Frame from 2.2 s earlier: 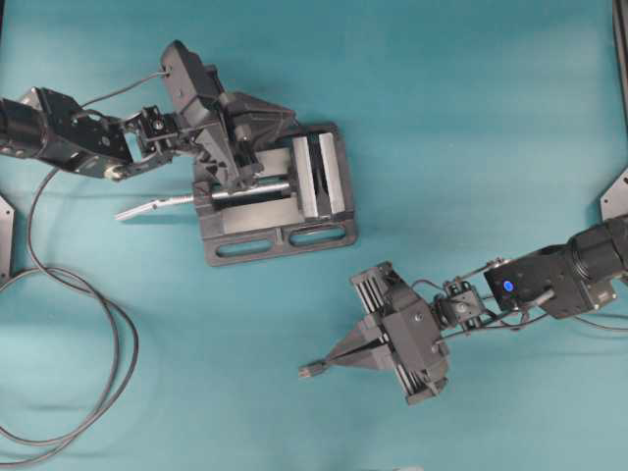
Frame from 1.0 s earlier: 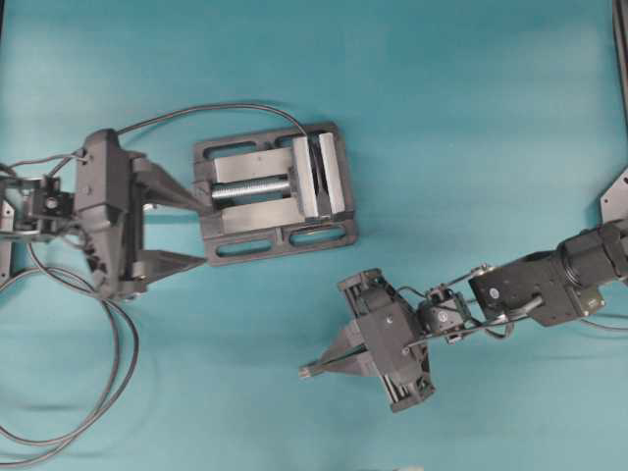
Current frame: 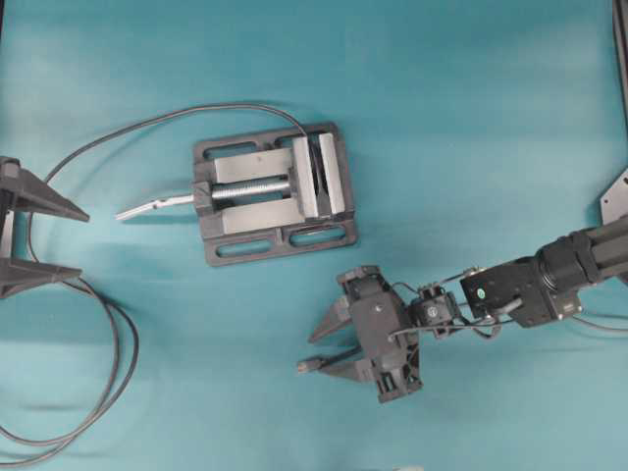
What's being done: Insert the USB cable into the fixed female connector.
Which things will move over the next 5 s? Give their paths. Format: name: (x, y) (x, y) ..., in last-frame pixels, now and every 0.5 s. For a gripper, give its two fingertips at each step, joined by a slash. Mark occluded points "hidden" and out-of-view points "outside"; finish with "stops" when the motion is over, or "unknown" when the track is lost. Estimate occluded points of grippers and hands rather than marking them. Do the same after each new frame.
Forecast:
black USB cable plug: (311, 365) (311, 365) (309, 363) (307, 363) (302, 364) (297, 365) (306, 344) (308, 306) (314, 276) (327, 265) (331, 256)
robot's right gripper: (319, 376)/(307, 336) (322, 383)/(311, 349) (326, 387)/(318, 362) (323, 385)/(317, 366) (321, 384)/(316, 367) (309, 382)/(305, 364) (314, 360)/(313, 342) (325, 313)/(332, 296) (320, 282)/(333, 270) (323, 279)/(339, 269) (332, 269)/(348, 262)

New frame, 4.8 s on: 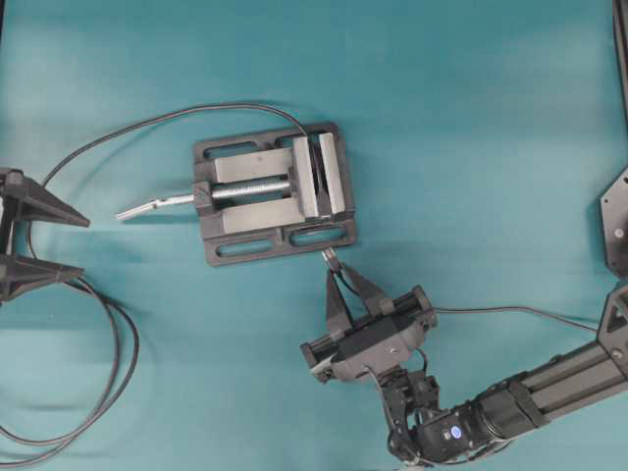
black USB cable plug: (332, 260) (330, 250) (329, 235) (330, 233) (330, 229) stops
robot's right gripper: (329, 273)/(346, 265) (327, 262)/(344, 255) (325, 251)/(342, 245) (326, 247)/(344, 242) (326, 241)/(344, 237) stops

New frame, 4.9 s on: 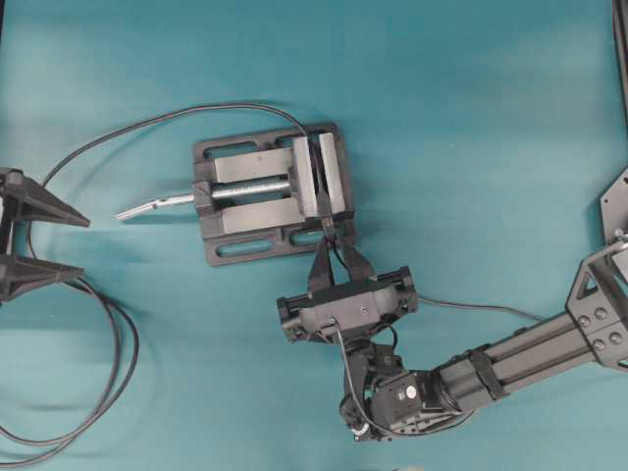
robot's right gripper: (324, 237)/(341, 233) (323, 239)/(341, 235) (324, 241)/(342, 236) (326, 238)/(344, 234) (324, 238)/(341, 234) (323, 235)/(340, 231) (322, 231)/(340, 227) (319, 221)/(337, 217) (316, 213)/(334, 209) stops

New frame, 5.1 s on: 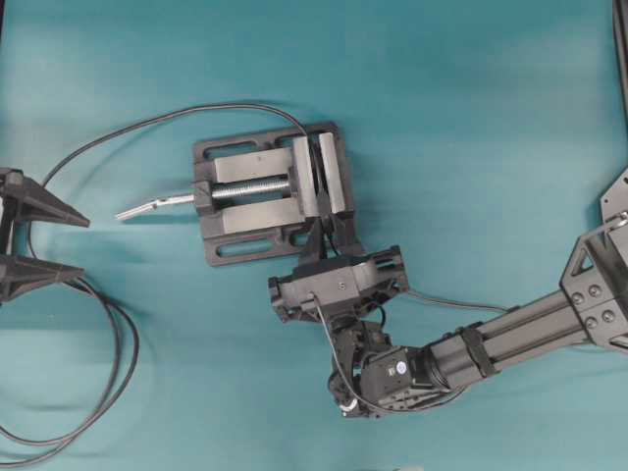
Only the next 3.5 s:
robot's right gripper: (312, 211)/(330, 207) (304, 213)/(338, 205) (307, 218)/(345, 210) (307, 245)/(345, 236) (325, 259)/(364, 247) (374, 232)/(411, 215) (424, 204)/(454, 177) (490, 172)/(511, 141)

